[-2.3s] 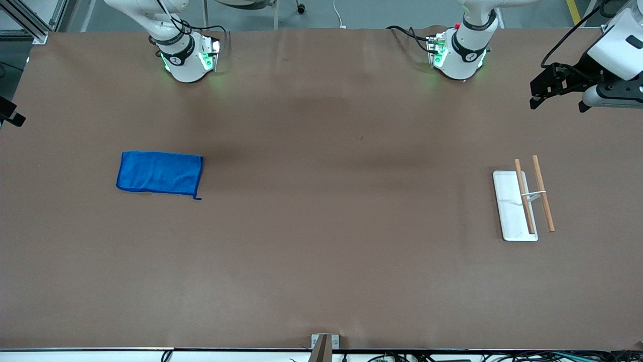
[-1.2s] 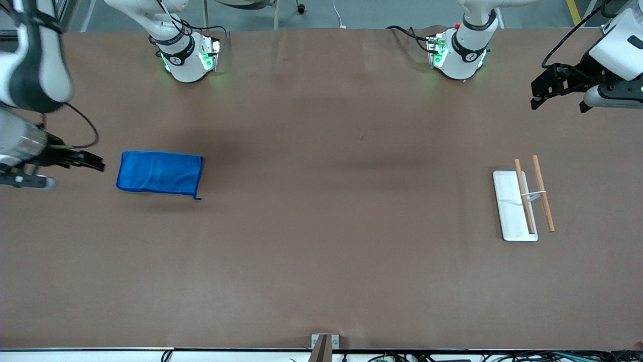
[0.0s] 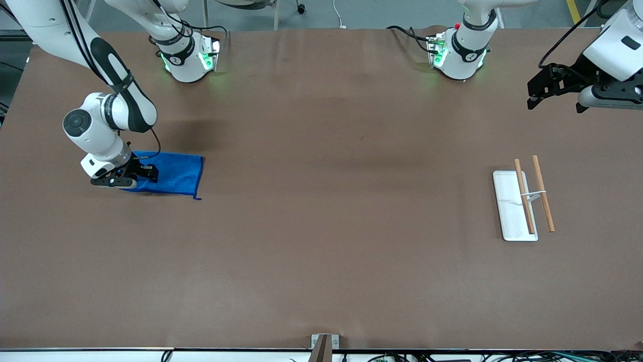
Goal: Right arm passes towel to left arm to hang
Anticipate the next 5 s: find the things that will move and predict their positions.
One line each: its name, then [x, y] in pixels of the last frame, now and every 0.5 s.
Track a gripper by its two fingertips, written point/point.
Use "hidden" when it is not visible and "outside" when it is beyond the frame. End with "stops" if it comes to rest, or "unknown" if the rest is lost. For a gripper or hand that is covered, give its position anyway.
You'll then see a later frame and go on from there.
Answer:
blue towel: [161, 173] [161, 175] [157, 174] [205, 167] [255, 161] [306, 154] [344, 147] [358, 144] [368, 146] [373, 149] [379, 163]
robot's left gripper: [530, 106]/[575, 110] [530, 106]/[575, 110] [529, 106]/[574, 110] [488, 128]/[521, 138] [429, 164]/[445, 173] [397, 177]/[397, 186] [387, 163]/[376, 176] [380, 159]/[362, 171] [377, 156]/[359, 167] [374, 160]/[365, 166] [388, 169]/[387, 169]
robot's right gripper: [134, 179]/[153, 180] [143, 179]/[146, 179] [133, 173]/[134, 173] [161, 176]/[162, 176] [246, 174]/[247, 174] [308, 156]/[309, 156] [342, 146]/[342, 147] [359, 145]/[359, 145] [372, 144]/[372, 145] stops

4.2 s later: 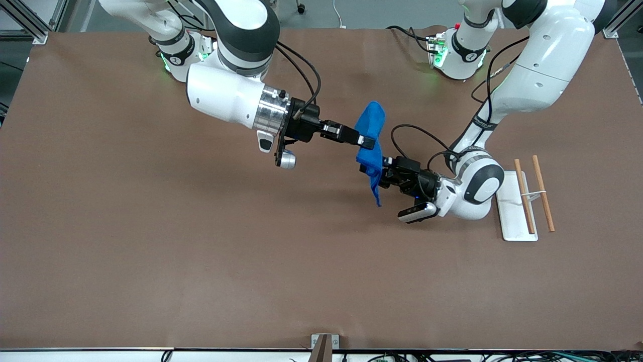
blue towel: [371, 147] [374, 150] [383, 172] [406, 184] [443, 189] [479, 191] [512, 191] [539, 189] [544, 191] stops
robot's left gripper: [375, 157]/[361, 166] [376, 163]/[371, 166] [395, 170]/[394, 171] [420, 175]/[420, 176] [447, 181]/[447, 181] [484, 182]/[485, 182] [528, 184]/[529, 183] [553, 184]/[554, 183] [564, 183]/[565, 182] [575, 187]/[576, 187] [581, 192]/[582, 192]
robot's right gripper: [373, 144]/[374, 144] [373, 145]/[373, 145] [366, 150]/[370, 151] [295, 174]/[314, 176] [186, 194]/[214, 197] [80, 165]/[113, 176] [12, 123]/[50, 133] outside/[21, 132] outside/[24, 135] stops

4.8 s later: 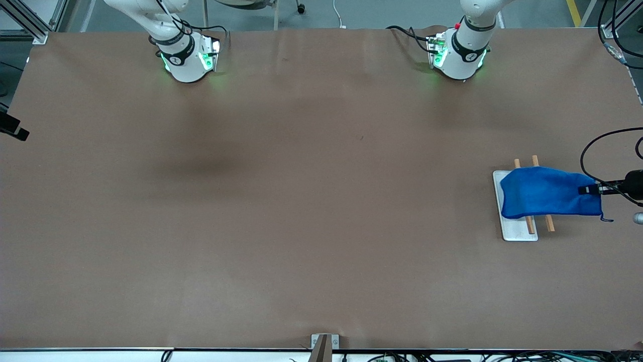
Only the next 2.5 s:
blue towel: [549, 192] [541, 192] [533, 193] [525, 193] stops
robot's left gripper: [580, 191]/[580, 191] [577, 193]/[582, 192] [571, 199]/[593, 198] [562, 189]/[595, 186] [578, 160]/[618, 164] [568, 122]/[613, 126]

